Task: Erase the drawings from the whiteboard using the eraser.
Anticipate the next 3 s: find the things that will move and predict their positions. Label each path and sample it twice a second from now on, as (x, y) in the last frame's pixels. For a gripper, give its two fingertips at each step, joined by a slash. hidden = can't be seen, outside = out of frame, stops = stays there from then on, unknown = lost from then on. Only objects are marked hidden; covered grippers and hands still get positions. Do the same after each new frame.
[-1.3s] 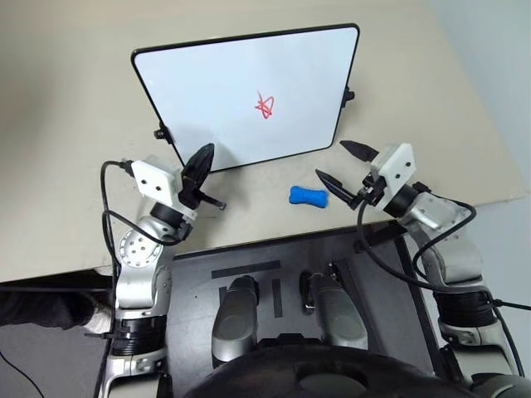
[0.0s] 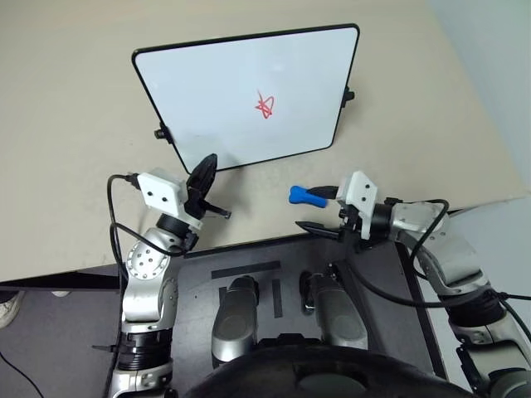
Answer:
blue bone-shaped eraser: (308, 197) (309, 192) (308, 185) (265, 124) (267, 124) (269, 124) (272, 127)
black-framed whiteboard: (251, 96) (251, 96) (250, 96) (248, 95) (244, 93) (239, 91) (236, 91)
right gripper: (295, 222)/(306, 191) (299, 210)/(307, 187) (302, 190)/(305, 185) (261, 131)/(261, 125) (263, 131)/(264, 125) (265, 130)/(266, 125) (268, 133)/(270, 128)

